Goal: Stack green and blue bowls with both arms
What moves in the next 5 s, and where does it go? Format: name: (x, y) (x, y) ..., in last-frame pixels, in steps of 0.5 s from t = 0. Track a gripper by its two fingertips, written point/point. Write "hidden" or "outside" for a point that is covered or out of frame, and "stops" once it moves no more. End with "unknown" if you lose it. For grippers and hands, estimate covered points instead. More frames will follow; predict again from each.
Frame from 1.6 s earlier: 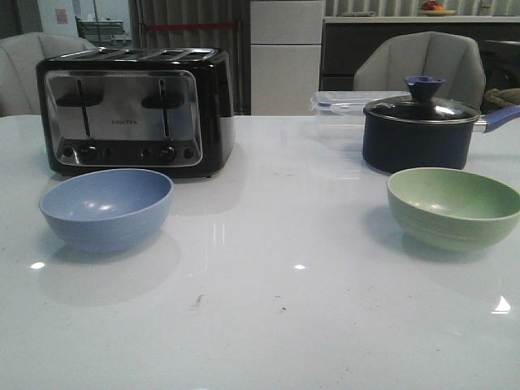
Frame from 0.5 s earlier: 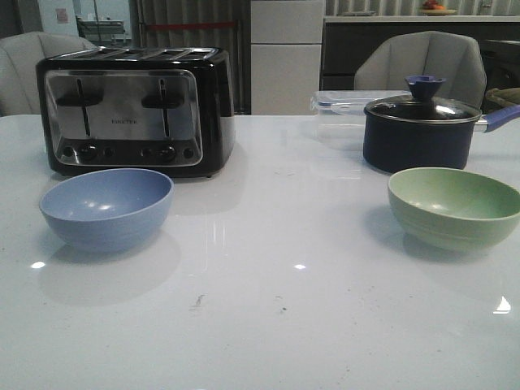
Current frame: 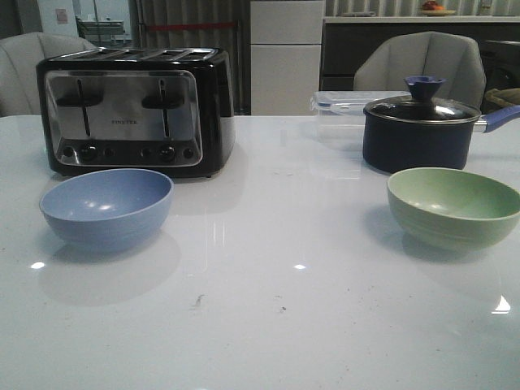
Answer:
green bowl: (454, 209) (454, 209) (454, 209) (454, 209) (454, 209) (417, 206) (325, 200) (271, 253) (267, 252) stops
robot's right gripper: outside outside outside (518, 158)/outside (490, 206)/outside (501, 215)/(518, 217) (399, 160)/(415, 158) (313, 243)/(327, 241) (299, 228)/(330, 222) (330, 148)/(366, 136) (447, 109)/(486, 95)

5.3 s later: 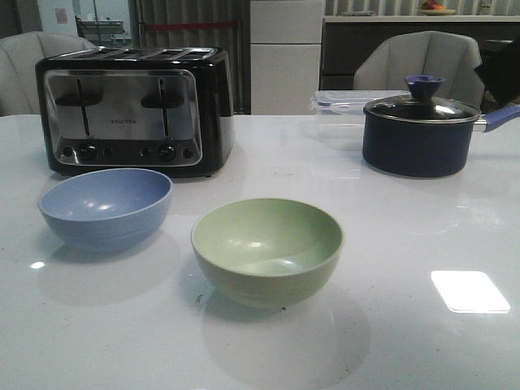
blue bowl: (106, 210) (106, 210) (107, 210) (116, 205) (186, 141) (250, 191) (266, 228) (267, 232) stops
robot's left gripper: outside outside/(42, 186) (45, 215)/(86, 212) (63, 210)/(75, 209) (123, 122)/(134, 121) (202, 168)/(213, 169) (207, 214)/(232, 216) (168, 98)/(201, 100) outside outside outside
robot's right gripper: (452, 105)/(490, 91) (452, 105)/(491, 91) (452, 105)/(491, 91) (452, 105)/(491, 91) (452, 105)/(491, 91) (452, 105)/(491, 91) (452, 105)/(491, 91) (452, 105)/(491, 91) (452, 105)/(491, 91) (453, 106)/(491, 91) (471, 102)/(486, 95)

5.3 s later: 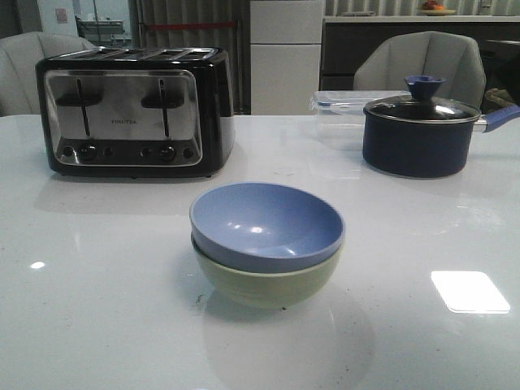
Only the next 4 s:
robot's right gripper: (472, 104)/(487, 97) (473, 106)/(488, 99) (473, 106)/(489, 99) (474, 107)/(489, 100) (474, 107)/(489, 100) outside outside outside outside

